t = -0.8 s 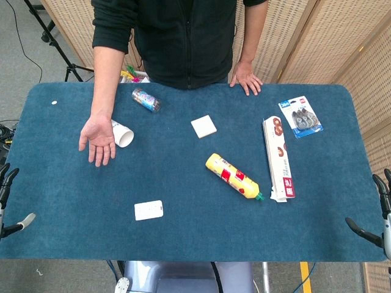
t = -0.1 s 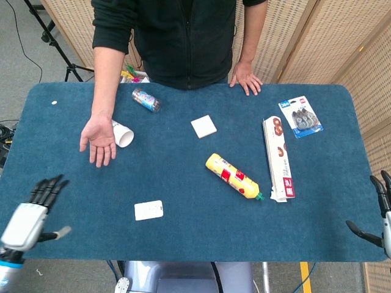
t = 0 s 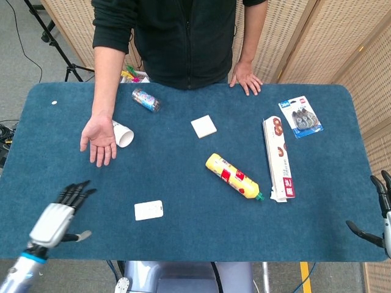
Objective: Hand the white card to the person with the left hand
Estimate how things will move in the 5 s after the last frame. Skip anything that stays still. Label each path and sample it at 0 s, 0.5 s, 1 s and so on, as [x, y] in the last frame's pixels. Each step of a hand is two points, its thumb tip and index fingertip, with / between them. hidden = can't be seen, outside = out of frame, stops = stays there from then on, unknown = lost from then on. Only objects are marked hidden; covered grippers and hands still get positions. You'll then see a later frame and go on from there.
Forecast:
white card: [148, 210] [148, 210] [148, 210] [148, 210] [148, 210] [148, 209] [155, 209] [144, 193] [101, 172] [84, 156] [89, 149]
left robot hand: [90, 233]/[96, 190] [130, 224]/[135, 195] [142, 221]/[146, 196] [144, 221]/[148, 197] [145, 221]/[147, 199] [143, 220]/[146, 199] [148, 219]/[154, 198] [137, 204]/[142, 182] [97, 184]/[97, 162] [81, 169]/[79, 147] [81, 163]/[72, 129]

